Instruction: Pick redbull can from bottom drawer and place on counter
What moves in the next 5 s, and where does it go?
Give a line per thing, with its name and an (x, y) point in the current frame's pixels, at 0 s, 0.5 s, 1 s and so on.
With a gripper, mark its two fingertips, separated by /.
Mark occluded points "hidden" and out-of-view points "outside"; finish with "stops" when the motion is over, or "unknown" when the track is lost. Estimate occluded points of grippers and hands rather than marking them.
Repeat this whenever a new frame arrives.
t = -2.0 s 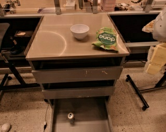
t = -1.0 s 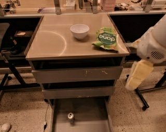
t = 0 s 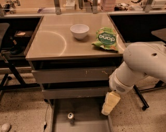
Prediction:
robot gripper: (104, 113)/(109, 77) (98, 119)/(106, 86) (94, 123)/(102, 93) (90, 125)/(98, 97) (85, 126)/(93, 99) (81, 127)/(88, 101) (80, 128)/(87, 102) (76, 128)/(84, 104) (72, 129)/(81, 107) (72, 129)/(80, 108) (70, 128)/(79, 107)

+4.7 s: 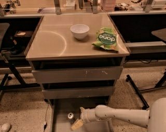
robot gripper: (72, 129)/(80, 108) (69, 128)/(78, 106) (67, 127)/(77, 106) (66, 126)/(75, 106) (65, 126)/(74, 107) (65, 126)/(74, 108) (65, 124)/(73, 109) (66, 120)/(70, 112) (66, 119)/(69, 113) (67, 118)/(70, 113) (67, 114)/(70, 109)

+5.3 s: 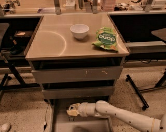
Red Bull can: (72, 113) (69, 111) (67, 108) (65, 104) (65, 100) (66, 94) (67, 85) (67, 82) (64, 74) (61, 61) (61, 53)
robot gripper: (67, 111)/(70, 106) (65, 108)/(68, 103) (63, 105)/(66, 100) (60, 102)/(63, 95) (60, 98)/(64, 92) (61, 91)/(65, 85) (61, 82)/(65, 76) (60, 79)/(65, 73) (58, 71)/(62, 64) (53, 58)/(58, 50) (52, 49)/(57, 41)

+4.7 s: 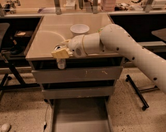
Red Bull can: (60, 57) (61, 51) (61, 45) (60, 37) (54, 37) (50, 37) (50, 33) (50, 31) (51, 33) (51, 35) (51, 37)
robot gripper: (52, 53)/(57, 46) (52, 47)/(57, 39) (52, 40)/(58, 32) (51, 32)/(56, 25) (46, 32)/(51, 25) (42, 31)/(47, 25) (42, 26)/(47, 21) (42, 24)/(47, 19) (43, 26)/(47, 21) (43, 28)/(48, 23) (43, 30)/(48, 25)

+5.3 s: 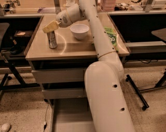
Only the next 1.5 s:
robot gripper: (43, 30)/(48, 25) (43, 32)/(49, 23) (44, 34)/(53, 20) (43, 33)/(55, 17)

